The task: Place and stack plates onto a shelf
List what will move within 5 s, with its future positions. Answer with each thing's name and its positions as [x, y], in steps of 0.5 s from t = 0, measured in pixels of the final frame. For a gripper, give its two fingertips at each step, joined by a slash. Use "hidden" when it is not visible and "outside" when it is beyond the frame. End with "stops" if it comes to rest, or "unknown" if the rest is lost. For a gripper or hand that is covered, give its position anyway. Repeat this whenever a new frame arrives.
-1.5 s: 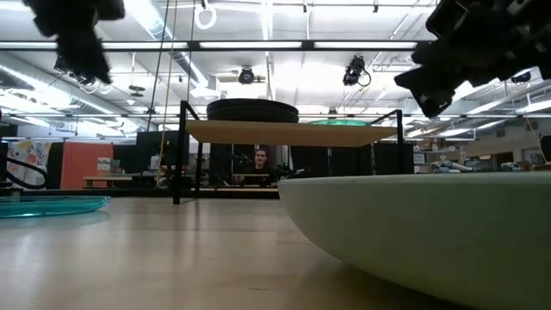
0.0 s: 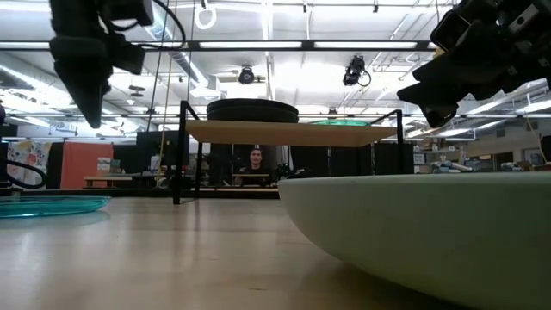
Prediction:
translucent teal plate: [45, 206] [45, 206] [45, 206] [46, 204] [52, 197] [58, 190] [82, 180] [133, 167] [183, 146] [232, 113] [232, 91]
robot's left gripper: [97, 128]/[96, 125] [80, 168]/[77, 164] [75, 188]/[74, 184] [73, 194]/[74, 192] [55, 209]/[59, 207] [55, 209]/[56, 208] [56, 206]/[56, 206] [85, 190]/[86, 190] [176, 140]/[176, 140] [190, 123]/[191, 123] [190, 101]/[190, 100]
robot's right gripper: [412, 78]/[399, 96] [412, 79]/[399, 97] [412, 78]/[399, 96] [412, 78]/[399, 96] [412, 78]/[399, 96] [412, 78]/[399, 96] [412, 78]/[399, 96] [401, 78]/[393, 98] [373, 57]/[373, 77] [320, 47]/[327, 63] [281, 64]/[294, 72]

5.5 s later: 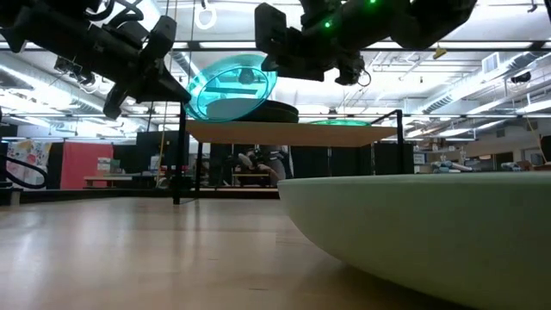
translucent teal plate: [230, 89] [230, 89] [230, 89] [230, 89] [229, 91] [241, 78] [275, 51] [327, 25] [342, 35] [343, 57] [332, 89]
robot's left gripper: [189, 97]/[190, 97] [189, 97]/[190, 97] [189, 98]/[189, 97] [189, 98]/[190, 97] [188, 103]/[196, 94] stops
robot's right gripper: [267, 69]/[281, 74] [271, 70]/[276, 72] [272, 71]/[273, 71] [272, 71]/[273, 71] [272, 71]/[272, 71] [283, 64]/[283, 64] [309, 33]/[309, 33] [358, 2]/[358, 2] [386, 6]/[386, 6] [374, 53]/[374, 53] [356, 92]/[356, 92]

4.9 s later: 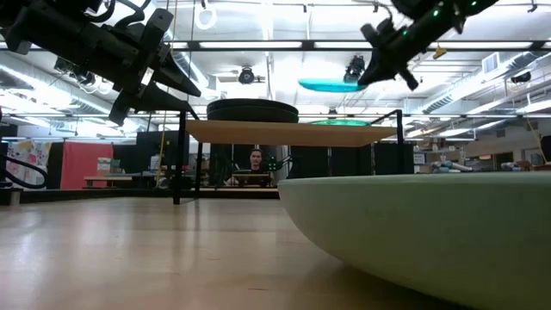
translucent teal plate: [332, 85] [332, 103] [337, 110] [339, 117] [339, 121] stops
robot's right gripper: [358, 84]/[358, 84] [357, 102]/[357, 102] [361, 106]/[362, 106] [361, 105]/[362, 106] [357, 102]/[363, 107] [356, 101]/[365, 108] [357, 104]/[366, 111] [362, 88]/[370, 96] [394, 67]/[401, 77] [401, 45]/[406, 58] [402, 48]/[408, 63]

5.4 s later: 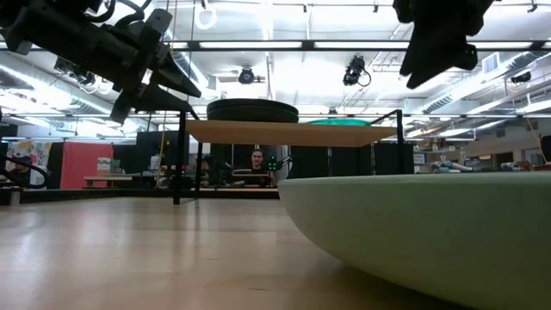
translucent orange plate: hidden hidden hidden hidden hidden hidden hidden hidden [350, 150] [331, 24] [333, 44]
robot's right gripper: [404, 76]/[411, 88] [405, 126]/[414, 131] [432, 167]/[440, 167] [429, 202]/[438, 209] [418, 201]/[427, 211] [421, 205]/[427, 210] [424, 207]/[424, 207] [420, 206]/[420, 206] [377, 153]/[377, 153] [355, 57]/[355, 57] [355, 43]/[355, 43]

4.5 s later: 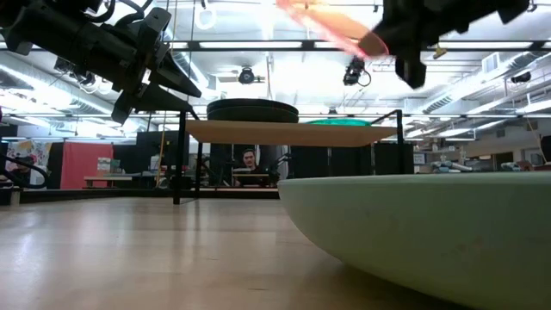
translucent orange plate: [331, 24] [333, 44] [335, 67] [333, 104] [334, 114] [335, 119] stops
robot's left gripper: [192, 108]/[200, 94] [192, 108]/[200, 94] [192, 108]/[200, 94] [192, 108]/[200, 94] [192, 108]/[200, 94] [192, 108]/[200, 94] [192, 108]/[200, 94] [193, 106]/[202, 92] [217, 51]/[221, 30] [272, 29]/[281, 9] [315, 88]/[333, 65]
robot's right gripper: [355, 57]/[355, 57] [355, 43]/[355, 43] [364, 69]/[364, 69] [362, 106]/[362, 106] [360, 112]/[360, 112] [360, 112]/[361, 113] [357, 110]/[364, 115] [356, 109]/[364, 115] [358, 99]/[366, 105] [371, 74]/[379, 82] [369, 56]/[374, 65]

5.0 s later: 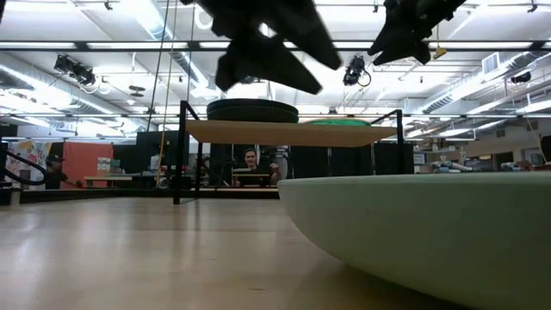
pale green plate: [456, 234] [456, 234] [456, 234] [449, 224] [424, 149] [399, 74] [370, 13] [329, 7] [292, 12] [275, 61] [262, 89]
robot's left gripper: [315, 88]/[333, 65] [328, 130]/[349, 109] [325, 185]/[349, 171] [315, 232]/[341, 223] [330, 226]/[337, 224] [336, 159]/[338, 157] [335, 45]/[337, 41] outside [271, 27]/[272, 25] [241, 69]/[242, 68] [225, 88]/[226, 87]
robot's right gripper: [369, 56]/[374, 65] [367, 36]/[370, 48] [367, 20]/[368, 34] outside/[364, 16] outside/[364, 14] outside/[369, 13] outside outside stops

